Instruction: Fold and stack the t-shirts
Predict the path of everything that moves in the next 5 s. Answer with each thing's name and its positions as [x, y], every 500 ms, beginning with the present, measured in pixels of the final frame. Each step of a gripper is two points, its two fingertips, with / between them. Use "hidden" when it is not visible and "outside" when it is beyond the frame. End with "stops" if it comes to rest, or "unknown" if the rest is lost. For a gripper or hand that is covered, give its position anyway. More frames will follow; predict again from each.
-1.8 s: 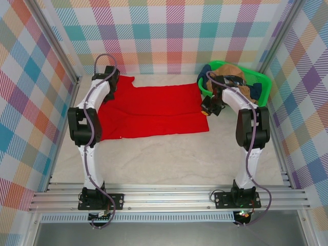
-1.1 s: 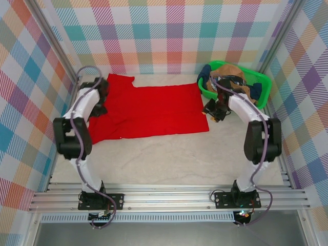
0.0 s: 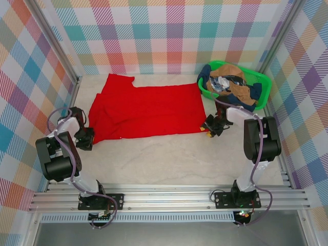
red t-shirt: [145, 110] [145, 110] [146, 110] [146, 110] [146, 110] [146, 111] [146, 111] [145, 118] [145, 128] [146, 134] [147, 136]
robot's left gripper: [91, 148]/[92, 142] [90, 143]/[90, 143] [92, 145]/[95, 138] [96, 144]/[100, 139] [95, 140]/[96, 140] [88, 136]/[90, 135] [97, 135]/[103, 131] [104, 137]/[106, 134] [99, 149]/[102, 146] [98, 162]/[102, 158] [109, 155]/[113, 149]
robot's right gripper: [203, 130]/[206, 134] [205, 128]/[207, 129] [208, 128]/[208, 128] [208, 128]/[208, 128] [208, 128]/[208, 128] [209, 128]/[209, 128] [207, 127]/[211, 130] [202, 121]/[205, 122] [203, 137]/[206, 138] [208, 159]/[212, 162] [207, 144]/[212, 147]

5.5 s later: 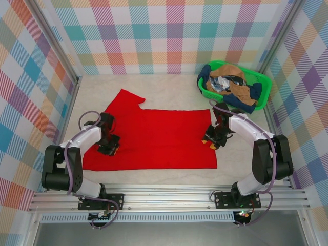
red t-shirt: [149, 138] [149, 138] [149, 138] [149, 138] [149, 138] [146, 139] [143, 140] stops
robot's left gripper: [115, 152]/[116, 150] [122, 140]/[122, 140] [130, 132]/[130, 132] [133, 132]/[138, 130] [110, 120]/[115, 115] [105, 134]/[109, 130] [96, 137]/[100, 132] [104, 108]/[109, 101] [114, 93]/[119, 87] [115, 87]/[121, 81] [113, 88]/[120, 83]
robot's right gripper: [205, 143]/[210, 146] [205, 143]/[210, 146] [205, 142]/[210, 146] [205, 143]/[210, 146] [202, 123]/[207, 127] [199, 126]/[204, 129] [192, 131]/[198, 135] [200, 109]/[206, 112] [201, 111]/[206, 113] [203, 113]/[205, 113] [203, 111]/[203, 111]

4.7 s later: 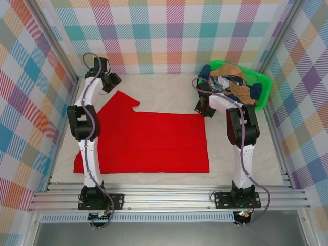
red t-shirt: [142, 140] [142, 140] [142, 140] [142, 140] [141, 140] [142, 143] [144, 149] [144, 152] stops
robot's left gripper: [113, 87]/[119, 82] [113, 90]/[119, 86] [116, 92]/[120, 90] [118, 93]/[118, 93] [109, 82]/[110, 82] [101, 106]/[101, 106] [87, 138]/[87, 138] [80, 147]/[80, 147] [80, 152]/[80, 152] [78, 153]/[79, 153] [76, 154]/[79, 152]
robot's right gripper: [204, 113]/[204, 113] [202, 110]/[202, 110] [201, 113]/[201, 113] [200, 113]/[200, 113] [201, 107]/[201, 107] [203, 114]/[203, 114] [206, 131]/[206, 131] [208, 137]/[208, 137] [208, 142]/[208, 142] stops

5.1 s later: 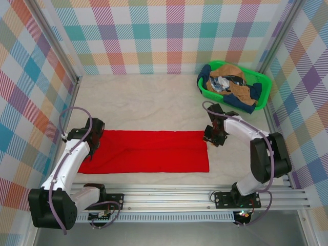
red t-shirt: [145, 152] [145, 152] [151, 147] [163, 139] stops
robot's left gripper: [74, 157]/[81, 152] [93, 142]/[97, 138] [108, 141]/[111, 138] [126, 130]/[129, 127] [114, 132]/[119, 128] [118, 137]/[121, 135] [118, 133]/[118, 133] [117, 129]/[117, 129] [114, 128]/[118, 126] [126, 121]/[133, 118] [137, 126]/[142, 125]
robot's right gripper: [206, 141]/[211, 144] [194, 135]/[196, 136] [201, 133]/[203, 134] [215, 126]/[218, 127] [207, 125]/[213, 128] [203, 128]/[208, 131] [203, 132]/[208, 135] [203, 132]/[208, 135] [203, 132]/[208, 135] [202, 130]/[208, 133] [202, 127]/[208, 130]

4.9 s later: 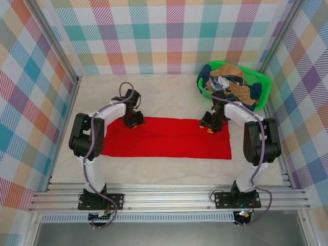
robot's left gripper: [137, 126]/[142, 124] [139, 127]/[141, 127] [136, 129]/[141, 127] [135, 131]/[141, 130] [137, 129]/[140, 129] [139, 129]/[139, 129] [139, 142]/[139, 142] [143, 151]/[143, 151] [141, 144]/[145, 142] [147, 146]/[150, 144] [152, 147]/[156, 145]

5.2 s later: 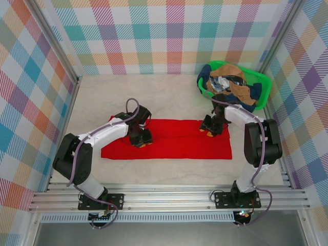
red t-shirt: [165, 139] [165, 139] [165, 139] [165, 139] [168, 134] [171, 126] [167, 125] stops
robot's left gripper: [145, 145]/[149, 143] [145, 151]/[149, 151] [149, 152]/[151, 151] [138, 140]/[143, 137] [133, 137]/[134, 135] [149, 100]/[150, 98] [160, 94]/[162, 92] [142, 92]/[148, 87] [140, 169]/[148, 166] [147, 172]/[153, 169] [142, 173]/[150, 170]
robot's right gripper: [201, 131]/[207, 134] [201, 130]/[207, 134] [201, 130]/[207, 133] [204, 126]/[209, 130] [206, 135]/[210, 138] [186, 155]/[192, 158] [166, 157]/[171, 160] [174, 143]/[181, 147] [188, 162]/[196, 165] [187, 169]/[194, 172] [187, 171]/[193, 174]

